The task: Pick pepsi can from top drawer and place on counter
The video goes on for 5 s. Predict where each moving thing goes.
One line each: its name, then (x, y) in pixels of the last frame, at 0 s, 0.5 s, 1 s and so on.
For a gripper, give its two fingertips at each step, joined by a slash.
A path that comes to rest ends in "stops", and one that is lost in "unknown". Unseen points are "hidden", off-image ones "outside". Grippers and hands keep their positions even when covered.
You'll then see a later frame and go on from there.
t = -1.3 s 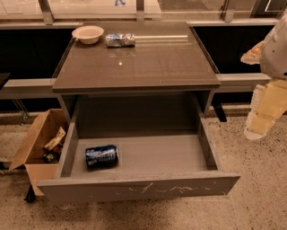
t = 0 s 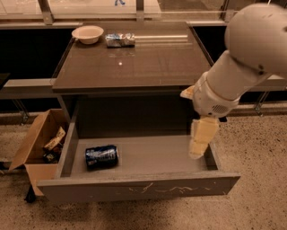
blue pepsi can: (102, 157) (102, 157) (102, 157) (102, 157) (102, 157) (102, 157) (102, 157) (102, 157) (105, 153) (113, 142) (130, 122)
robot gripper: (195, 156)/(182, 94) (170, 162)/(159, 107) (163, 162)/(152, 109) (148, 162)/(138, 115) (136, 164)/(128, 119) (127, 167)/(119, 124) (116, 172)/(109, 129) (107, 166)/(103, 140) (107, 160)/(104, 140) (115, 151)/(112, 130) (133, 132)/(131, 111)

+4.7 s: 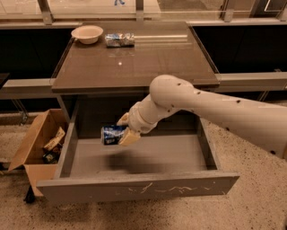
blue pepsi can: (118, 135) (129, 121) (128, 119) (126, 91) (126, 69) (126, 61) (126, 59) (127, 60) (127, 62) (126, 62) (124, 61)
robot gripper: (121, 144)/(118, 124) (132, 131)/(130, 110) (130, 128)/(129, 107) (129, 101)/(127, 77) (129, 80)/(128, 55) (127, 71)/(129, 50) (126, 68)/(130, 49) (126, 68)/(130, 51) (126, 69)/(130, 52) (125, 75)/(134, 50) (128, 77)/(140, 44)

